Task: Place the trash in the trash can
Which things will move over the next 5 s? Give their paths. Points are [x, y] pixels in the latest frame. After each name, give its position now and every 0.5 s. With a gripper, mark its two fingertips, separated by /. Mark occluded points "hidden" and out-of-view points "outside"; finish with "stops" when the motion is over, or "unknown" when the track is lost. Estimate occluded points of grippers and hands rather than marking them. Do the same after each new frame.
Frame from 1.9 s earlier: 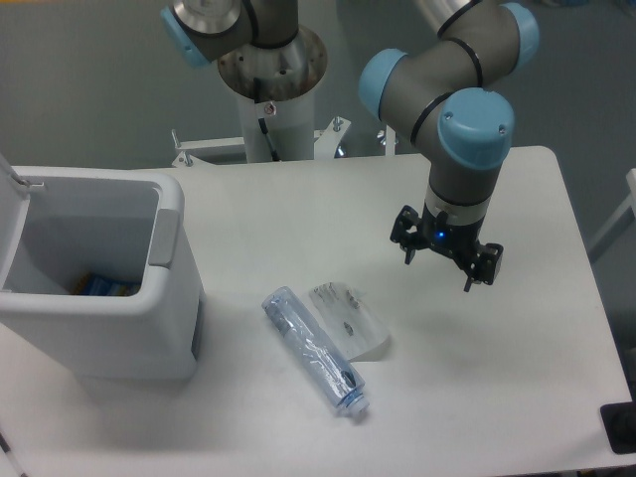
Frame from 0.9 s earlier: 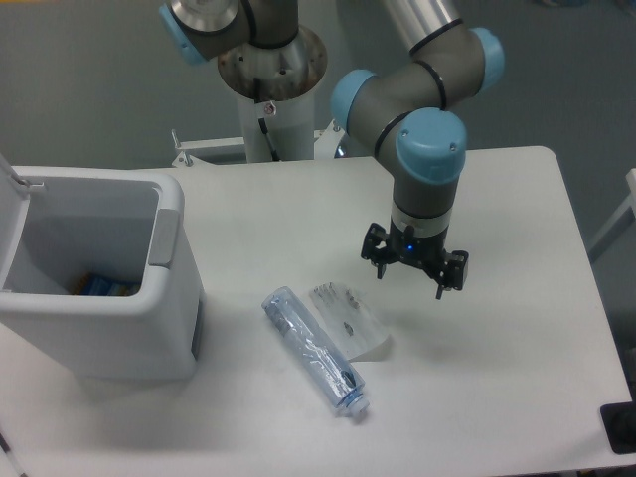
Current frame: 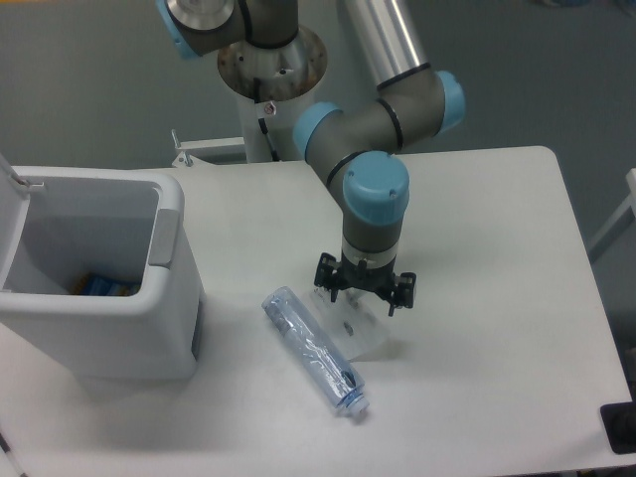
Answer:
white plastic wrapper: [349, 321] [353, 322] [361, 318] [369, 320] [358, 332] [314, 327] [247, 303] [155, 264] [81, 256] [105, 282] [105, 282]
gripper: [389, 311]/[336, 297] [367, 315]/[346, 310] [362, 310]/[360, 310] [380, 311]/[378, 310] [376, 329]/[375, 329] [338, 332]/[336, 332] [286, 292]/[283, 292] [178, 251]/[174, 250] [118, 248]/[76, 237] [131, 247]/[50, 222] [287, 305]/[207, 297]

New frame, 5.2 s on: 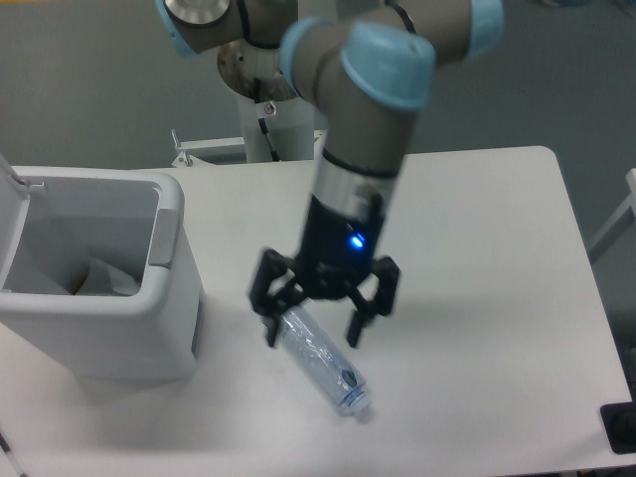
clear plastic bottle: [315, 351] [315, 351] [315, 351] [315, 351] [315, 351] [313, 351] [313, 350] [320, 349] [320, 358] [320, 367] [302, 365]
gripper: [354, 341]/[281, 341] [391, 385]/[327, 391] [391, 379]/[332, 387] [390, 385]/[332, 397] [381, 378]/[326, 394] [374, 367]/[321, 384] [368, 373]/[324, 390] [360, 377]/[331, 389] [355, 378]/[326, 389] [352, 396]/[322, 408] [345, 392]/[310, 403]

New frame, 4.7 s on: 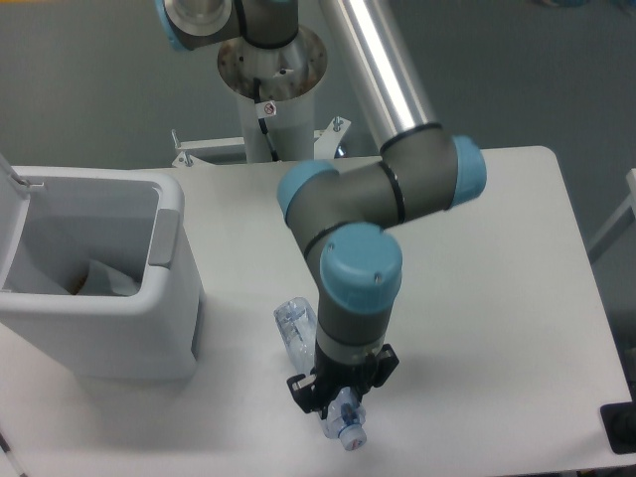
clear plastic bottle: [320, 371] [287, 360] [254, 349] [182, 309] [110, 268] [72, 255] [61, 263] [100, 257] [147, 248] stops
gripper: [359, 401]/[327, 413] [321, 379]/[282, 387] [292, 363]/[243, 364] [216, 293]/[155, 279] [128, 265]/[68, 237] [88, 268]/[39, 239] [75, 277]/[30, 246] [90, 273]/[21, 220] [217, 296]/[125, 250] [429, 297]/[347, 277] [476, 317]/[403, 309]

